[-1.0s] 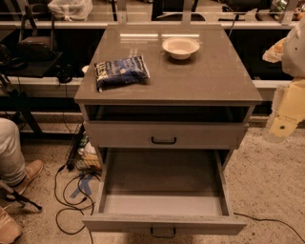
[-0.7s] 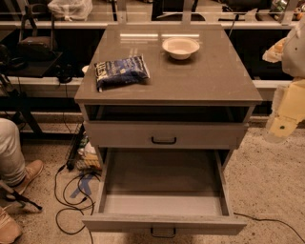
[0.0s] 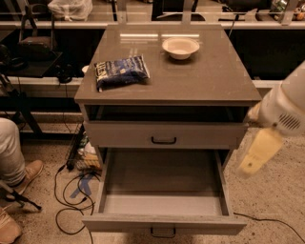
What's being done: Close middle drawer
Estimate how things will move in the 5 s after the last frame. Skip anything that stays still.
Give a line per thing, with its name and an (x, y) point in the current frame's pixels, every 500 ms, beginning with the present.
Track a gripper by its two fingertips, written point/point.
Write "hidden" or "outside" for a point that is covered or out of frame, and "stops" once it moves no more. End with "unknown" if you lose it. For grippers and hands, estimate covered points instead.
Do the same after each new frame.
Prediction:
gray drawer with black handle: (163, 194) (163, 194) (163, 194) (163, 194) (163, 194) (163, 194) (163, 191) (163, 187) (163, 183) (163, 173) (163, 170)
robot gripper: (243, 174)/(247, 118) (213, 210)/(222, 173) (206, 216)/(210, 197) (207, 214)/(204, 208) (203, 226)/(200, 220) (198, 239)/(196, 233) (196, 241)/(194, 236) (195, 239)/(192, 233) (193, 230)/(191, 224) (190, 219)/(188, 213) (189, 215)/(187, 210)

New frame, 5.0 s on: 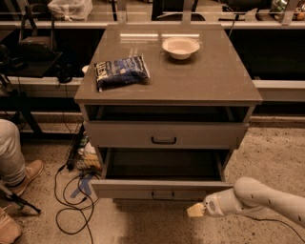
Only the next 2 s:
gray drawer with black handle: (163, 170) (163, 170) (163, 166) (163, 160) (163, 154)
robot gripper: (189, 215)/(187, 210) (189, 204)/(187, 199) (188, 194)/(186, 189) (186, 185)/(185, 180) (184, 176)/(183, 171)

